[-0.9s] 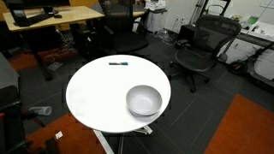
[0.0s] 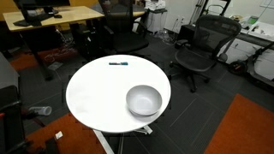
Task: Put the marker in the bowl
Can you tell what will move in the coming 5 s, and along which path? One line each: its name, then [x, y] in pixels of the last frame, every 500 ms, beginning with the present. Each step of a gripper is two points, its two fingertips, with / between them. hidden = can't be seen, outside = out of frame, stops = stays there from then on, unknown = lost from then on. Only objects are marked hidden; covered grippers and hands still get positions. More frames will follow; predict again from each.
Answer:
gripper: [39, 25]/[32, 22] [76, 30]/[69, 25] [96, 39]/[92, 31] [104, 46]/[103, 38] [111, 51]/[110, 43] [115, 56]/[114, 49] [116, 59]/[116, 52] [118, 62]/[117, 55] [119, 65]/[119, 58] [120, 67]/[120, 60] [121, 66]/[121, 64]

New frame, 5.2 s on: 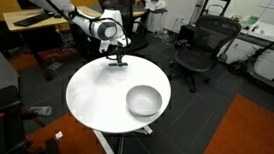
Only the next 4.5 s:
black marker with teal cap: [119, 65] [121, 61] [122, 59] [124, 61] [131, 69] [138, 79] [141, 90] [147, 94] [146, 98] [144, 102]
gripper: [121, 66]/[121, 64] [124, 63]/[124, 61] [126, 60]/[125, 59] [128, 62]/[128, 61] [136, 71]/[135, 68] [142, 81]/[142, 79] [145, 93]/[145, 90] [151, 96]/[150, 93] [155, 96]/[153, 86] [155, 96]/[153, 82]

